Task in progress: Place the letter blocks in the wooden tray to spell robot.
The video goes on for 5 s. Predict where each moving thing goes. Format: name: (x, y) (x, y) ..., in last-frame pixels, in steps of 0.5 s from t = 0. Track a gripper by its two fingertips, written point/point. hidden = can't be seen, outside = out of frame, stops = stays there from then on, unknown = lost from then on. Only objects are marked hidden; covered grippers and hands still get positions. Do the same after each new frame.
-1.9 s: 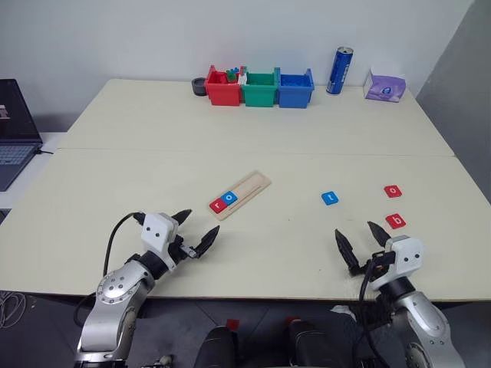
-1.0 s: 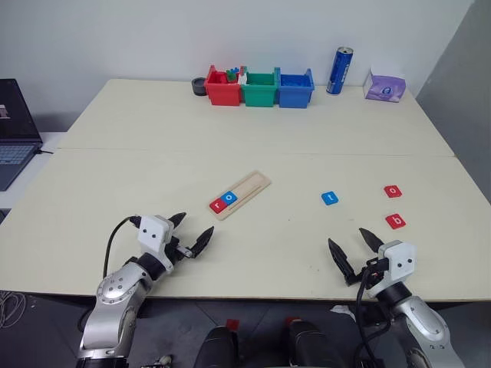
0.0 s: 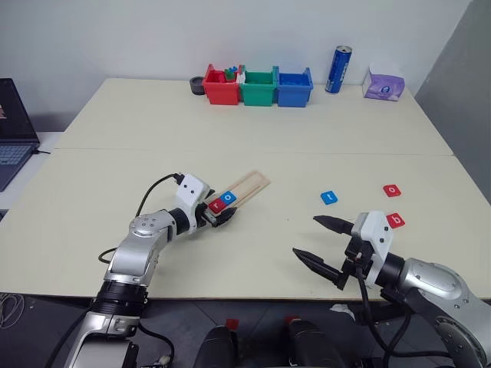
wooden tray: (239, 195) (238, 195) (237, 195) (237, 195) (238, 195) (239, 195) (238, 195) (238, 195) (241, 197) (244, 199) (282, 223)
red letter r block: (218, 205) (217, 206) (217, 206) (217, 206) (217, 207) (218, 208) (216, 205) (216, 205) (218, 206) (222, 209) (254, 224)
blue letter o block: (229, 198) (228, 198) (227, 198) (227, 199) (227, 199) (228, 199) (227, 198) (227, 198) (229, 199) (233, 202) (268, 221)
left gripper: (215, 190)/(237, 208) (214, 192)/(237, 209) (214, 195)/(236, 210) (214, 196)/(235, 211) (216, 198)/(233, 211) (217, 199)/(231, 210) (211, 192)/(234, 206) (210, 194)/(231, 211) (214, 197)/(233, 215) (219, 199)/(236, 218) (256, 213)/(263, 239)
right gripper: (292, 248)/(313, 218) (290, 252)/(310, 220) (288, 255)/(307, 222) (286, 257)/(305, 223) (284, 257)/(303, 223) (282, 257)/(302, 222) (282, 257)/(302, 222) (281, 258)/(300, 222) (283, 260)/(301, 224) (286, 262)/(304, 226) (311, 271)/(330, 236)

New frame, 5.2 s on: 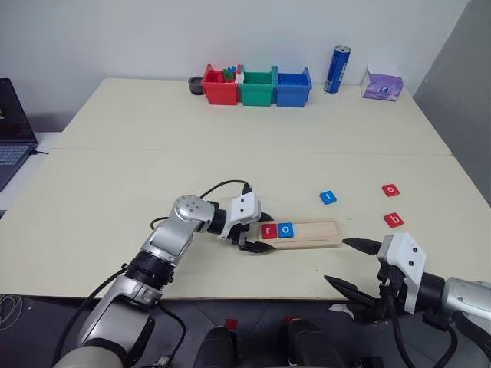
blue letter o block: (285, 230) (289, 240) stops
red letter b block: (395, 221) (395, 221) (395, 221) (395, 221) (395, 222) (393, 226) (382, 237) (372, 243) (373, 245) (372, 245) (356, 242)
left gripper: (274, 220)/(276, 248) (279, 228)/(278, 258) (279, 222)/(280, 254) (270, 205)/(273, 239) (263, 212)/(262, 249) (255, 219)/(254, 256) (251, 223)/(250, 261) (252, 222)/(251, 260) (253, 222)/(252, 259) (254, 222)/(253, 259) (250, 224)/(250, 261)
right gripper: (324, 275)/(342, 241) (325, 279)/(344, 244) (332, 266)/(353, 235) (366, 225)/(397, 212) (377, 222)/(405, 216) (380, 226)/(402, 221) (372, 237)/(390, 233) (361, 241)/(383, 236) (361, 230)/(391, 222) (364, 255)/(381, 229) (344, 251)/(355, 229)

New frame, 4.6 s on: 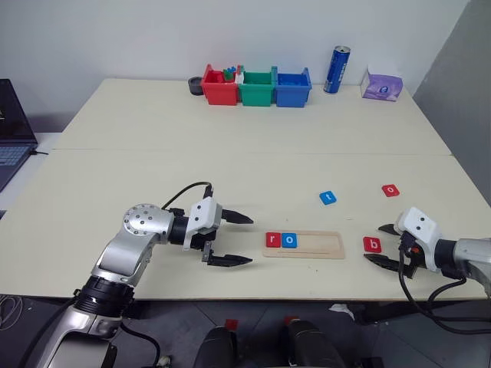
red letter b block: (372, 245) (352, 241) (331, 238) (320, 240) (312, 238) (308, 239) stops
left gripper: (254, 222)/(253, 260) (249, 224)/(249, 262) (244, 227)/(244, 263) stops
right gripper: (363, 255)/(378, 228) (340, 250)/(349, 229) (317, 245)/(320, 229) (306, 246)/(308, 232) (300, 245)/(301, 230) (297, 245)/(298, 223) (304, 245)/(307, 219) (315, 246)/(318, 233) (307, 246)/(309, 237) (299, 247)/(301, 242) (303, 243)/(305, 240)

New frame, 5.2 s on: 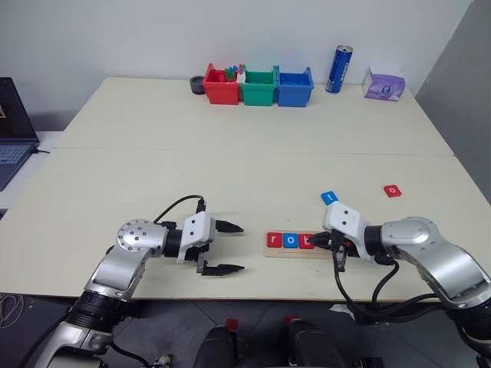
red letter o block: (392, 191) (392, 191) (392, 191) (392, 191) (392, 191) (393, 192) (391, 204) (373, 243) (372, 246) stops
left gripper: (244, 231)/(245, 268) (242, 230)/(244, 267) (243, 229)/(245, 266) (247, 226)/(249, 263) (248, 222)/(250, 258) (247, 223)/(249, 259) (245, 227)/(247, 263) stops
right gripper: (308, 241)/(309, 238) (315, 245)/(317, 243) (314, 240)/(317, 236) (338, 216)/(349, 204) (368, 189)/(394, 180) (380, 190)/(402, 186) (381, 204)/(399, 200) (361, 240)/(383, 235) (358, 228)/(385, 220) (355, 237)/(381, 219) (361, 260)/(372, 231)

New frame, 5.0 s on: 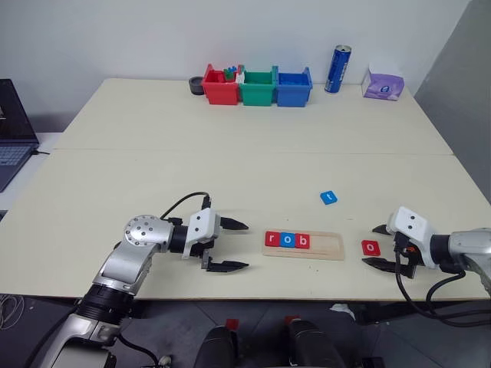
red letter o block: (371, 248) (369, 246) (335, 242) (322, 242) (320, 242) stops
blue letter t block: (329, 198) (329, 198) (329, 198) (329, 198) (329, 198) (329, 198) (329, 198) (329, 198) (329, 198) (340, 204) (375, 239)
right gripper: (361, 260)/(372, 231) (364, 255)/(369, 237) (331, 251)/(333, 234) (320, 251)/(321, 233) (317, 249)/(318, 232) (318, 257)/(319, 224) (322, 245)/(329, 214) (316, 213)/(336, 193) (318, 203)/(336, 190) (334, 209)/(346, 199) (365, 241)/(385, 234)

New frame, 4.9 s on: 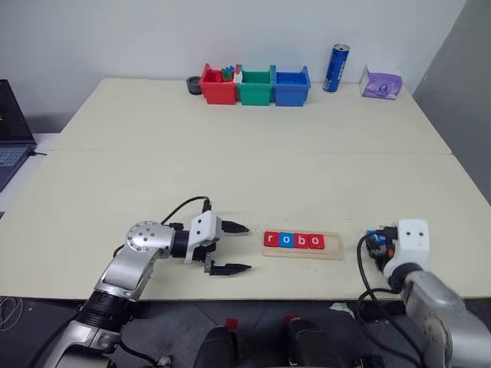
blue letter t block: (376, 237) (372, 246) (373, 246) (373, 247) (374, 245) (358, 245) (342, 244) (332, 242) stops
right gripper: (367, 240)/(385, 232) (360, 247)/(382, 241) (363, 250)/(380, 239) (365, 253)/(377, 237) (368, 253)/(374, 238) (354, 253)/(358, 237) (339, 252)/(342, 236) (331, 251)/(332, 234) (327, 249)/(327, 231) (322, 244)/(322, 232) (317, 238)/(317, 233)

